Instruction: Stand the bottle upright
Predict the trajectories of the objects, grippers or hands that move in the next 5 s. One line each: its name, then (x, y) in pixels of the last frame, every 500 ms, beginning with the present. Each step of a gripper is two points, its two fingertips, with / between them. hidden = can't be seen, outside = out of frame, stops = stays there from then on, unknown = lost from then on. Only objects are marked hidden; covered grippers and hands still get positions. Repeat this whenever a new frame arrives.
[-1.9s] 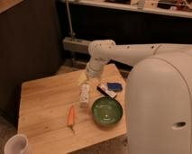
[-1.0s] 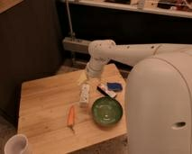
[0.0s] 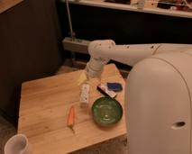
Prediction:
robot's right gripper: (79, 85)/(96, 80) (76, 79)/(94, 72) (76, 77)/(93, 72) (73, 75)/(90, 70) (75, 74)/(92, 70) (75, 76)/(92, 71) (75, 79)/(92, 75) (76, 80)/(92, 77) (77, 79)/(93, 75) (80, 77)/(93, 74) (81, 76)/(92, 75)

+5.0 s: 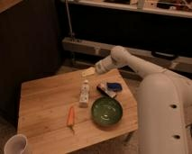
robot's right gripper: (81, 76)/(92, 75) (77, 75)/(89, 76) (75, 75)/(89, 76) (76, 77)/(91, 77) (77, 77)/(90, 79) (77, 78)/(89, 80) (75, 79)/(88, 80) (75, 81)/(88, 81) (75, 81)/(88, 81) (76, 81)/(89, 82) (76, 81)/(90, 82)

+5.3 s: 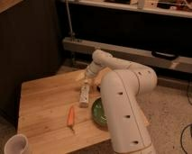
robot's right gripper: (76, 82)/(90, 82) (76, 82)/(90, 82) (76, 82)/(90, 82) (78, 82)/(88, 82) (78, 83)/(88, 82) (78, 83)/(88, 83) (78, 84)/(88, 83) (78, 84)/(87, 83) (78, 84)/(88, 83) (80, 83)/(84, 83) (80, 84)/(85, 84)

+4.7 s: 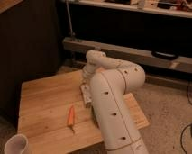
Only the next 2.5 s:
clear plastic bottle with white label: (86, 94) (87, 94) (84, 87) (81, 86) (79, 84) (77, 83)
robot's right gripper: (80, 84)/(84, 83) (80, 82)/(84, 82) (77, 74)/(81, 73) (74, 72)/(78, 71) (73, 68)/(76, 67) (71, 70)/(74, 67)

